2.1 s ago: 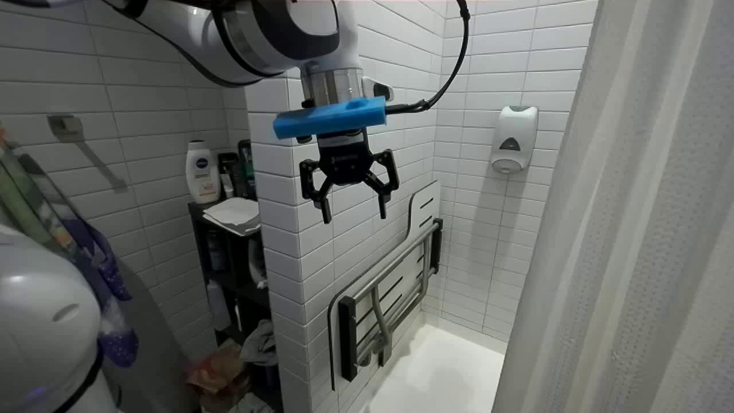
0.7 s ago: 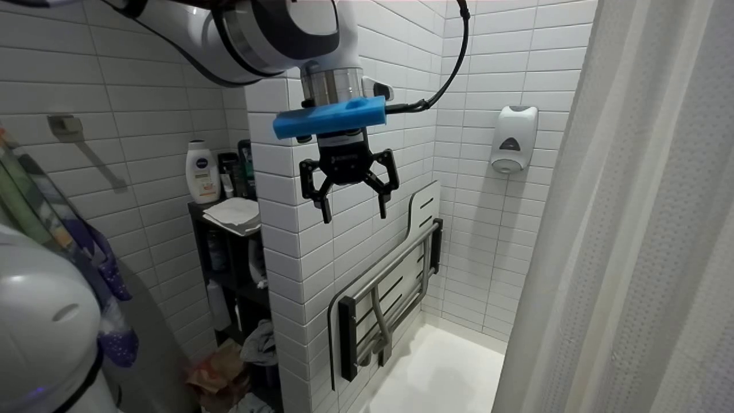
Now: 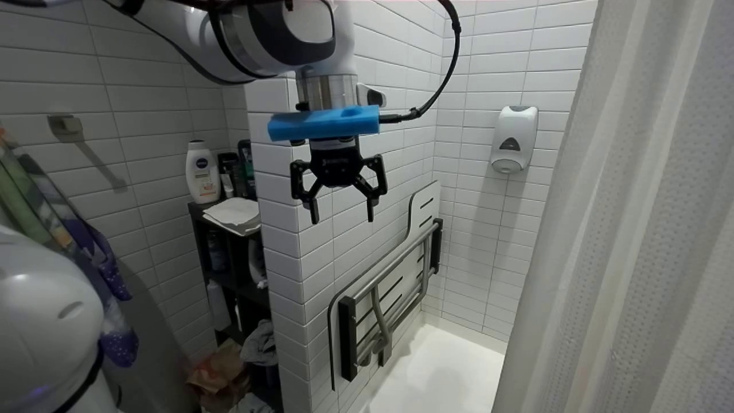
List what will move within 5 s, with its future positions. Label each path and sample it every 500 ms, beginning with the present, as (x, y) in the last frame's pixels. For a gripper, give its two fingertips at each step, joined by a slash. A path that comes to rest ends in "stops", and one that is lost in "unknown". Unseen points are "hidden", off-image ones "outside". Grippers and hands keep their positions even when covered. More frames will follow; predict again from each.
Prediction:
gripper: (370, 220)/(319, 222) (330, 218)/(280, 216) (283, 204)/(230, 203) (195, 189)/(132, 181) (164, 180)/(98, 176) (146, 157)/(87, 165) (125, 143)/(71, 157) (138, 154)/(95, 173) (166, 164)/(132, 185) (175, 163)/(146, 186) (176, 165)/(146, 187)

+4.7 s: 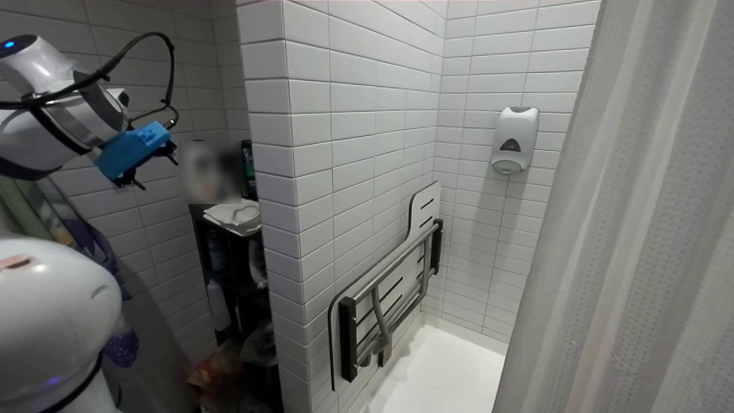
gripper: (175, 165)/(146, 187) (176, 165)/(146, 187) (175, 174)/(145, 196) (172, 179)/(143, 202) (164, 182)/(137, 207) (166, 174)/(144, 200) (172, 173)/(154, 198) (199, 172)/(184, 196) (219, 168)/(206, 193) stops

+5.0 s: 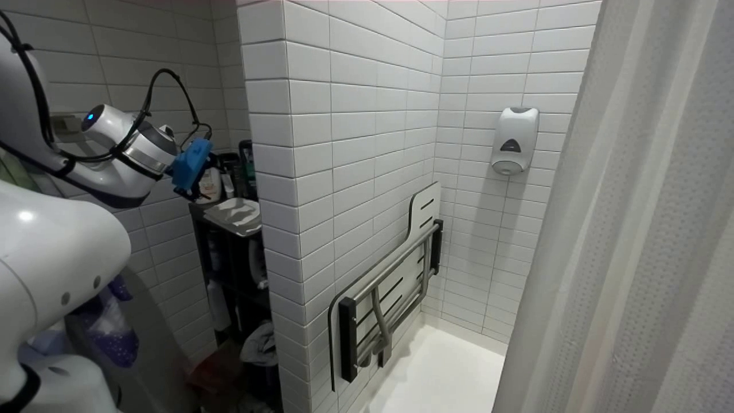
gripper: (222, 172)/(209, 197) (226, 172)/(218, 197) (234, 174)/(227, 199) (234, 181)/(225, 205) (231, 191)/(220, 214) (240, 191)/(230, 214) (243, 192)/(232, 214) (245, 194)/(231, 215) (247, 195)/(231, 214) (248, 184)/(234, 204) (244, 174)/(230, 195)

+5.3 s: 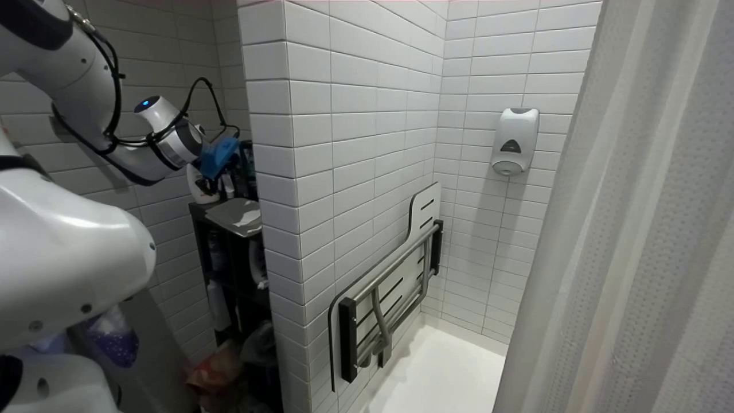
gripper: (238, 174)/(224, 195) (229, 177)/(215, 197) (214, 193)/(195, 212) (223, 201)/(206, 219) (228, 208)/(212, 228) (230, 205)/(215, 226) (233, 208)/(218, 229) (237, 209)/(223, 231) (238, 211)/(227, 230) (237, 215)/(233, 222) (235, 211)/(233, 214)

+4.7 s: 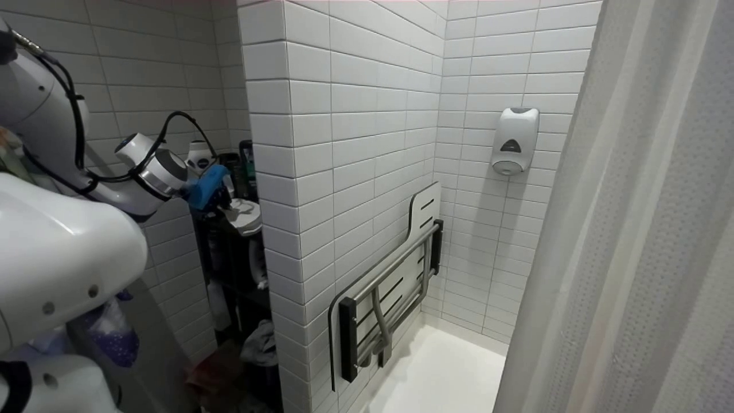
white paper towel: (243, 215) (242, 212) (239, 210) (233, 209) (228, 213) (212, 228) (192, 247) (178, 272) (169, 280) (161, 280) (153, 285)
gripper: (235, 216)/(232, 220) (238, 204)/(237, 206) (239, 195)/(238, 197) (234, 186)/(233, 188) (230, 188)/(229, 190) (218, 199)/(217, 201) (196, 222)/(194, 224) (182, 249)/(180, 251) (175, 255)/(173, 257) (165, 255)/(164, 258) (154, 260)/(152, 262)

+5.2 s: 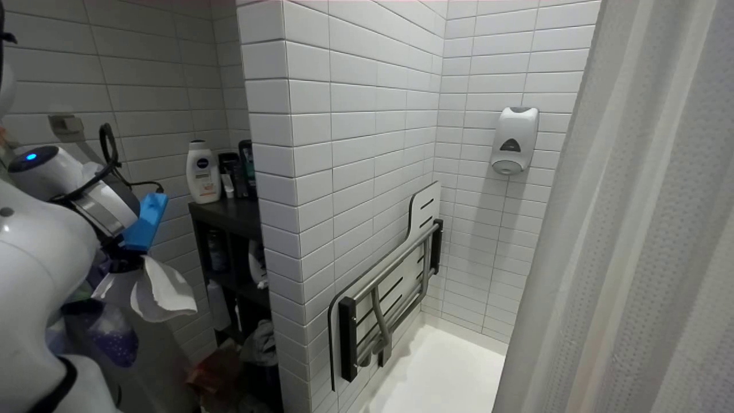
white paper towel: (149, 288) (155, 264) (180, 247) (212, 245) (220, 245) (226, 245) (231, 249) (239, 258) (236, 255) stops
gripper: (149, 264)/(148, 267) (142, 241)/(142, 244) (177, 225)/(177, 228) (215, 221)/(215, 223) (220, 219)/(221, 222) (224, 225)/(224, 227) (231, 228)/(232, 231) (242, 239)/(242, 241) (238, 234)/(238, 236) (231, 227)/(232, 229) (234, 233)/(234, 236)

